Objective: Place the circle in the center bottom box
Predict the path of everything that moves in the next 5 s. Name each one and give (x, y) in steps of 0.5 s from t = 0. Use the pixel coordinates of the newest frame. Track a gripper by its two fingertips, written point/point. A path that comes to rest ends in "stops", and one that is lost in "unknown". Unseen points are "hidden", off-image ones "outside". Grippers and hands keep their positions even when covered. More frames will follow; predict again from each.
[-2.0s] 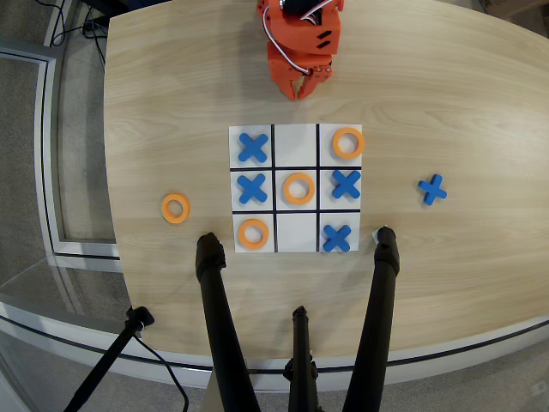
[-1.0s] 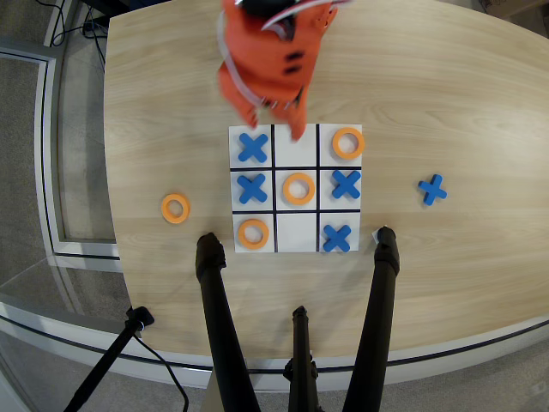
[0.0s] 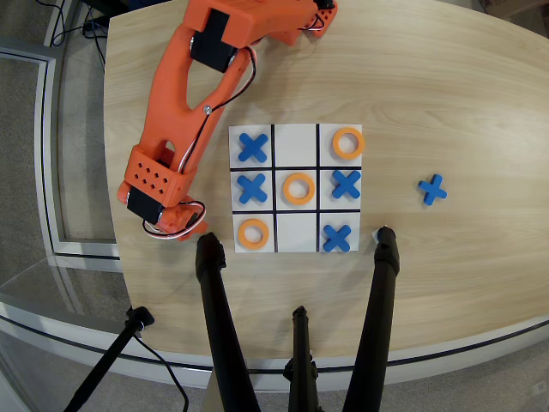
gripper: (181, 211)/(202, 228) (180, 213)/(200, 229) (175, 214)/(195, 230) (179, 196)/(200, 212) (179, 215)/(199, 231) (185, 193)/(206, 208) (191, 204)/(208, 216) (190, 204)/(193, 206) (177, 203)/(180, 206) (227, 182)/(231, 183) (267, 144)/(270, 145)

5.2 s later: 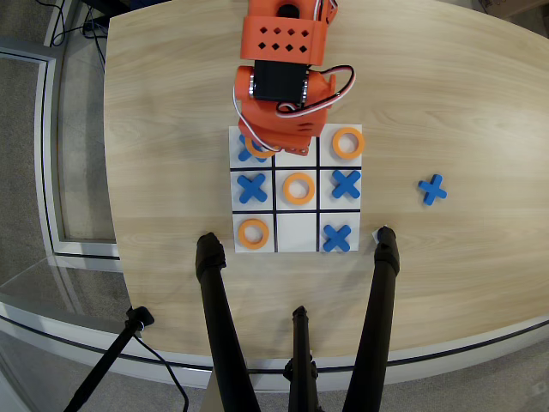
orange ring: (262, 141) (288, 141) (294, 140) (293, 139) hidden hidden hidden hidden (295, 142) stops
gripper: (279, 143)/(282, 144) (305, 143)/(308, 143) (306, 139)/(310, 140) (305, 142)/(308, 143) (304, 141)/(309, 142) (301, 146)/(315, 150) (279, 167)/(299, 172) (269, 106)/(284, 108) (252, 94)/(252, 94) (214, 54)/(214, 54) (212, 9)/(212, 9)

